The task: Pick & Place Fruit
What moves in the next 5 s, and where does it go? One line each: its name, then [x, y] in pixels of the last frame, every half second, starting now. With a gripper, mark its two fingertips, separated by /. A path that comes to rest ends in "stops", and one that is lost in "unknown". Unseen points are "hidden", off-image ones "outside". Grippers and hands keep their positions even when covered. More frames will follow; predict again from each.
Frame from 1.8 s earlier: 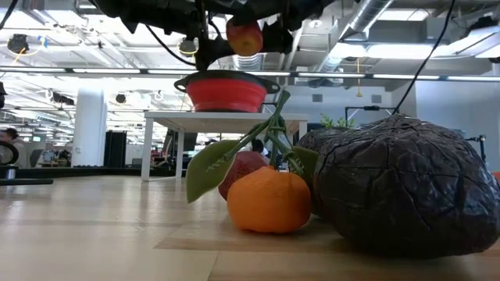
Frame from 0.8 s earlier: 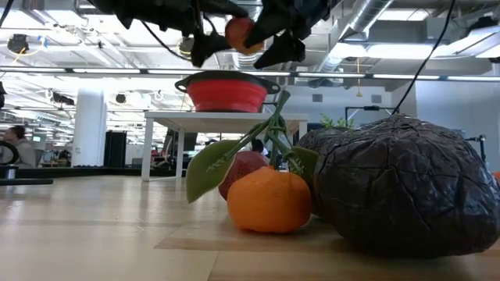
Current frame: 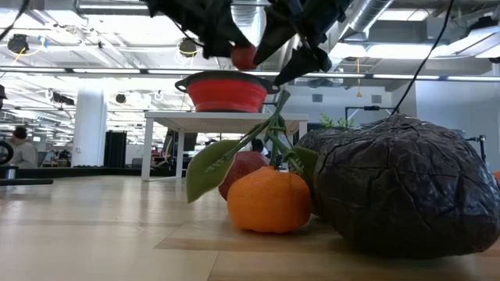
red-yellow apple: [245, 56] [247, 73] hidden hidden hidden hidden hidden hidden hidden hidden hidden
round red fruit: hidden hidden hidden hidden hidden hidden hidden hidden [287, 34] [247, 2] [231, 1]
robot's left gripper: [246, 58]/[250, 47] [247, 73]/[250, 68] [244, 84]/[248, 77] [239, 52]/[244, 35] [205, 30]/[208, 7] [196, 44]/[200, 21] [197, 43]/[201, 19] [204, 27]/[204, 4] outside [250, 11]/outside [252, 6]/outside
robot's right gripper: [253, 64]/[272, 83] [252, 58]/[272, 80] [250, 56]/[270, 79] [275, 64]/[292, 83] [377, 78]/[357, 102] [455, 143]/[446, 166] [411, 194]/[415, 202] [392, 139]/[397, 151] [256, 0]/[257, 22] outside/[235, 7] outside/[227, 10]

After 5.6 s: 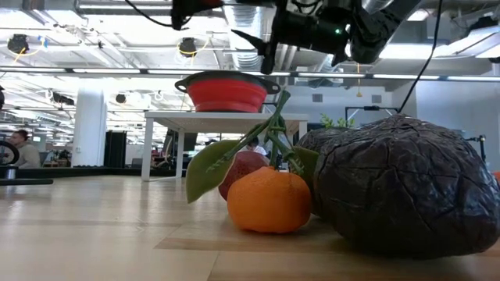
dark avocado: hidden hidden hidden hidden hidden hidden hidden hidden hidden [286, 61] [240, 38]
robot's left gripper: [223, 4]/outside [223, 53]/[231, 37] [221, 87]/[231, 77] [216, 95]/[229, 84] [211, 62]/[222, 48] [201, 15]/outside [203, 17]/[209, 0] [205, 13]/outside [202, 16]/outside [192, 9]/outside [187, 3]/outside
robot's right gripper: [237, 2]/[232, 28] outside outside outside outside [306, 2]/[311, 23] [340, 92]/[371, 123] [331, 168]/[370, 185] [340, 185]/[367, 196] [256, 21]/[270, 54] [226, 37]/[237, 55]

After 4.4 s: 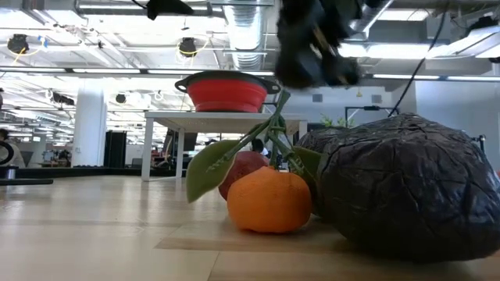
dark avocado: [298, 69] [241, 28] [240, 76] hidden hidden hidden hidden hidden hidden hidden hidden
tangerine with leaves: [269, 198] [269, 198] [269, 198] [269, 198] [269, 198] [269, 198] [269, 198] [269, 198] [258, 199] stops
robot's left gripper: [194, 12]/outside [187, 3]/outside [187, 3]/outside [187, 3]/outside [187, 4]/outside [187, 5]/outside [178, 14]/outside [170, 1]/outside [170, 3]/outside [171, 9]/outside [172, 11]/outside
robot's right gripper: [276, 57]/[295, 88] [230, 22]/[239, 42] [230, 75]/[243, 86] [236, 84]/[251, 95] [243, 65]/[259, 74] [258, 24]/[266, 37] outside outside/[408, 66] [439, 123]/[396, 159] [413, 167]/[394, 189] [367, 156]/[367, 169]

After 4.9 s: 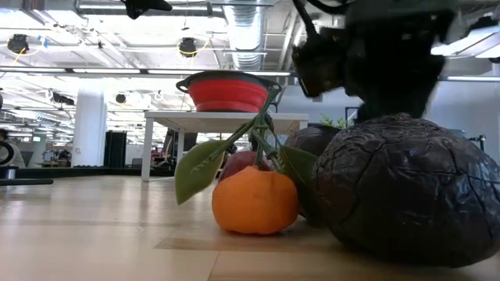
dark avocado: hidden hidden hidden hidden hidden hidden [229, 47] [230, 72] hidden hidden hidden
robot's left gripper: [171, 9]/outside outside outside outside outside outside [240, 62]/[246, 55] [234, 79]/[241, 73] [232, 81]/[241, 75] [229, 66]/[237, 59] [206, 39]/[211, 27]
robot's right gripper: [380, 178]/[379, 189] outside/[263, 9] outside outside outside outside outside outside outside outside [285, 31]/[311, 46]

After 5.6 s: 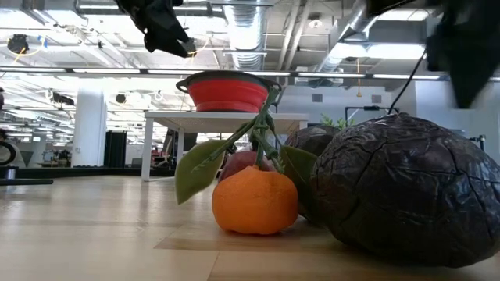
small orange: hidden hidden hidden [234, 42] [244, 49] [260, 61] hidden hidden hidden hidden hidden
robot's left gripper: [187, 56]/[188, 42] [172, 69]/[169, 53] [161, 62]/[157, 43] [160, 61]/[155, 42] [161, 61]/[156, 41] [163, 59]/[159, 40] [165, 57]/[162, 38] [166, 57]/[162, 37] [167, 55]/[163, 36] [165, 50]/[159, 27] [150, 36]/[136, 5]
robot's right gripper: [489, 39]/[465, 110] outside outside [255, 80]/[266, 95] [240, 45]/[248, 52] [250, 61]/[261, 68] [246, 74]/[258, 81] [244, 55]/[259, 65] [241, 3]/[253, 21] [230, 45]/[274, 88] [209, 151]/[267, 180]

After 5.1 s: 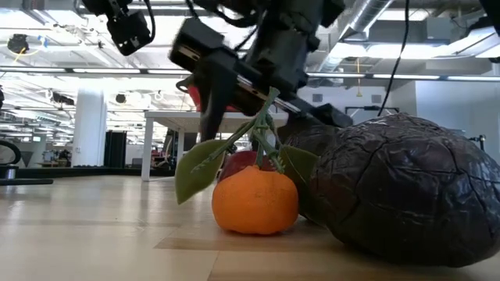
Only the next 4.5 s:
dark red fruit: [246, 180] [206, 90] [174, 19] hidden hidden hidden hidden hidden hidden [174, 25]
robot's left gripper: [147, 34]/[132, 2] [145, 33]/[129, 1] outside outside outside outside outside outside [176, 9]/outside [188, 38]/[189, 23]
robot's right gripper: [202, 161]/[263, 188] [197, 182]/[241, 198] outside/[170, 7] outside outside outside outside outside outside/[185, 24] [246, 33]/[268, 54]

